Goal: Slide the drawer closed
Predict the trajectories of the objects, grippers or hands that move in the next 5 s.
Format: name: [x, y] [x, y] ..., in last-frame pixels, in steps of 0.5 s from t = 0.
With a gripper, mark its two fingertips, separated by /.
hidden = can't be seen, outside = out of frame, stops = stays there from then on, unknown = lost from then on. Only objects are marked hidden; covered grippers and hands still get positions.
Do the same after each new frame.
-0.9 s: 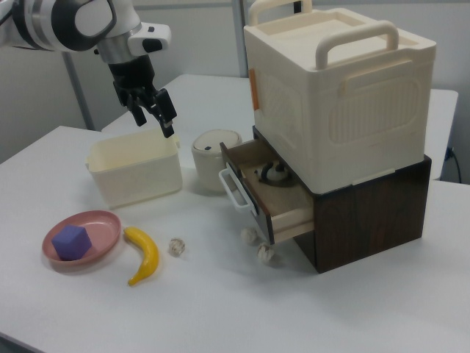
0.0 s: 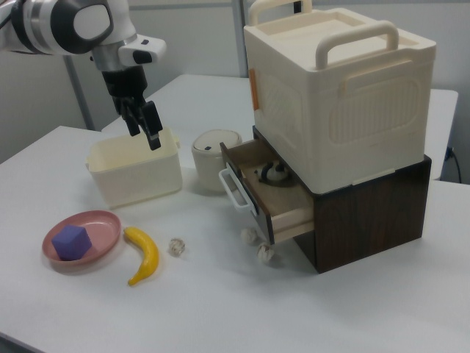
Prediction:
wooden drawer with white handle: [273, 188] [273, 188] [273, 188] [273, 188] [278, 187] [292, 183] [305, 179] [311, 177] stops
gripper: [155, 147]/[136, 135] [156, 174]/[145, 166] [158, 197]/[158, 197] [190, 206]/[190, 206] [225, 212]/[225, 211] [255, 206]/[255, 205] [268, 203]/[267, 203] [270, 207]/[270, 206] [200, 215]/[200, 215] [174, 182]/[174, 182] [158, 141]/[157, 141]

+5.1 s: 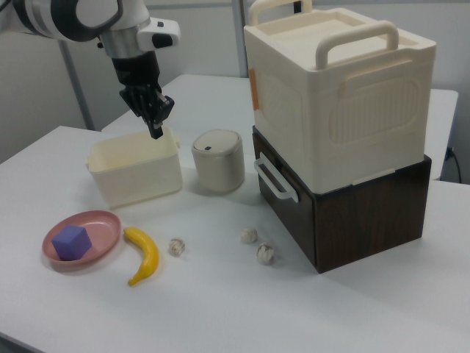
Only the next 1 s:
gripper: [158, 136]/[157, 136] [164, 138]/[144, 131] [170, 133]/[141, 121]

